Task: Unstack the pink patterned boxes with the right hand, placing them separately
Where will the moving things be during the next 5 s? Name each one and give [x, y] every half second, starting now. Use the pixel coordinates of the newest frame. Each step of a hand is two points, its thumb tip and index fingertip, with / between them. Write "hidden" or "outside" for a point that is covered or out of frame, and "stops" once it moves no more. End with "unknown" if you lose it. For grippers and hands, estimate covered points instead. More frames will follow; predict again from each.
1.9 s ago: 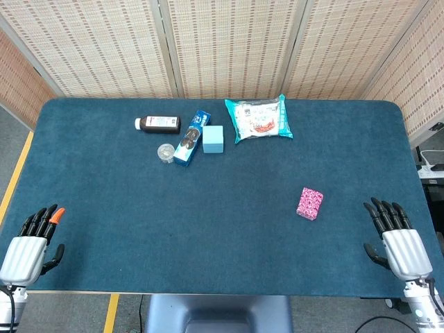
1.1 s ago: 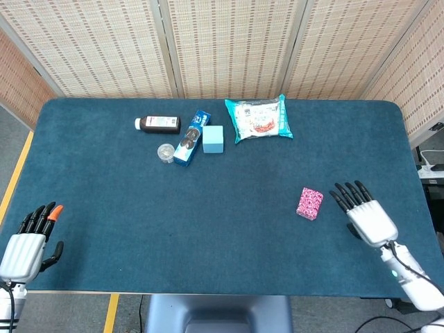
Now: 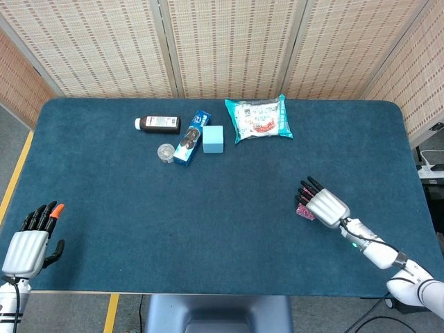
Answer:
pink patterned box: [310, 203] [310, 203] [310, 203] [310, 203] [310, 203] [310, 203] [310, 203] [308, 202] [291, 217] [281, 225] [279, 226]
right robot hand: [307, 210]/[296, 197] [306, 210]/[296, 196] [305, 210]/[296, 198] [306, 210]/[298, 198] [307, 210]/[300, 196] [307, 210]/[299, 196] [307, 210]/[298, 196] [304, 209]/[296, 197] [288, 224]/[278, 214] [278, 231]/[265, 220] [286, 224]/[271, 209]

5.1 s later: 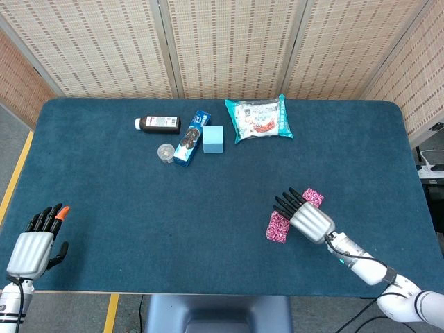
pink patterned box: [309, 204] [309, 204] [309, 204] [309, 204] [309, 204] [309, 204] [309, 204] [308, 203] [305, 212] [307, 236] [305, 241]
right robot hand: [288, 223]/[273, 206] [307, 210]/[295, 194] [305, 210]/[295, 197] [304, 210]/[294, 199] [304, 210]/[295, 199] [304, 210]/[296, 199] [305, 210]/[298, 199] [305, 210]/[297, 199] [302, 219]/[293, 208] [304, 244]/[294, 234] [305, 250]/[288, 236]

